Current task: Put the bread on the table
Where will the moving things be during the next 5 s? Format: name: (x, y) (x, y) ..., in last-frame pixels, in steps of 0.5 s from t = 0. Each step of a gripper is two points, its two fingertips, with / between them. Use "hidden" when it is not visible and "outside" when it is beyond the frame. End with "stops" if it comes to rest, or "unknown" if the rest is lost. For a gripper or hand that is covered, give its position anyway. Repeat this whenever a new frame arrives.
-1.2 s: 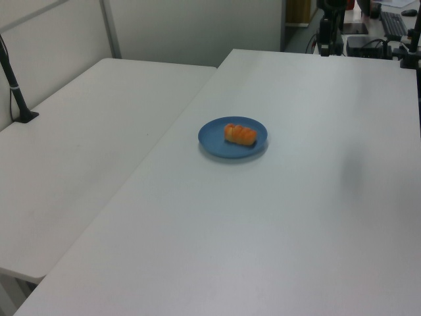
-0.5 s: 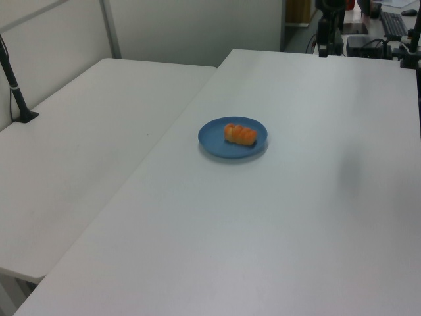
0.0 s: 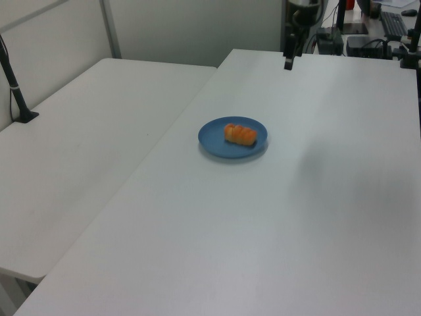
golden bread roll: (240, 135) (240, 135) (240, 135) (240, 135) (239, 135) (239, 131) (260, 128) (303, 146) (331, 166) (337, 173) (337, 173)
gripper: (296, 57)/(287, 70) (269, 82)/(256, 93) (250, 111)/(238, 124) (245, 123)/(234, 136) (243, 132)/(236, 141) (237, 130)/(232, 135) (257, 122)/(254, 128) (315, 149)/(313, 156) (333, 162)/(333, 174) (333, 149)/(333, 170) (314, 97)/(306, 115)

